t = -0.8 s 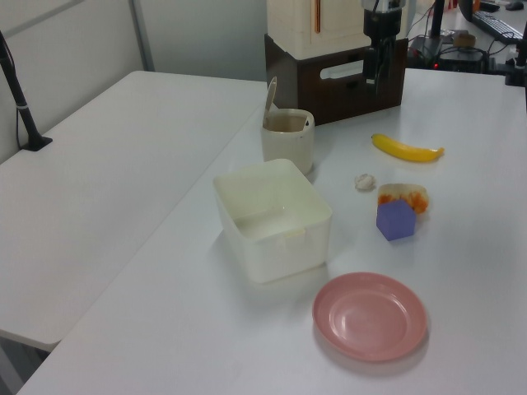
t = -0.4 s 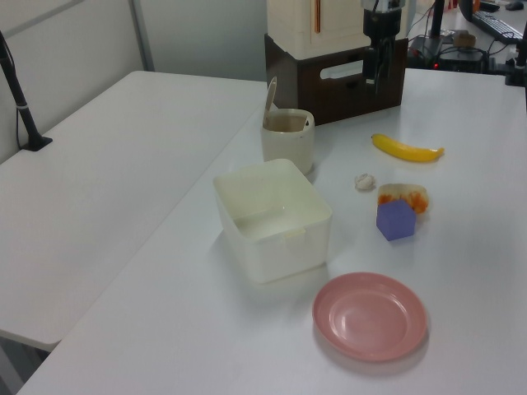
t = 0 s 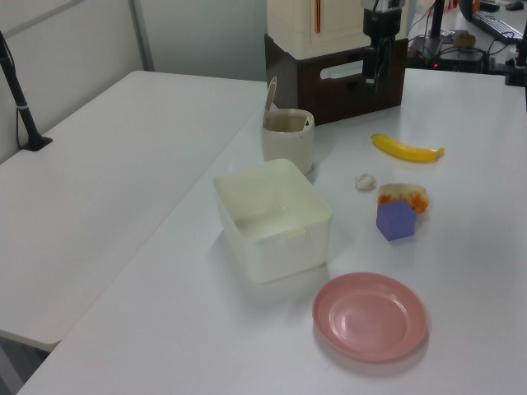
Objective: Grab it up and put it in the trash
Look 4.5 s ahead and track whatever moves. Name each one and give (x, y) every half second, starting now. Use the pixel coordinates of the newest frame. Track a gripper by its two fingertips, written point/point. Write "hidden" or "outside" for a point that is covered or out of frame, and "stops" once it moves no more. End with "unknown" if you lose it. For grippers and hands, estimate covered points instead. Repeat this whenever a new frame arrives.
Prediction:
crumpled white paper ball: (365, 182) (365, 182) (365, 182) (365, 182) (364, 182) (354, 164) (328, 115) (303, 102) hidden hidden
gripper: (383, 77)/(371, 92) (383, 77)/(371, 92) (384, 121)/(376, 139) (378, 155)/(371, 171) (369, 175)/(362, 190) (360, 175)/(358, 178) (331, 117)/(329, 120) (305, 95)/(300, 100) (328, 88)/(313, 101) (390, 75)/(378, 88)

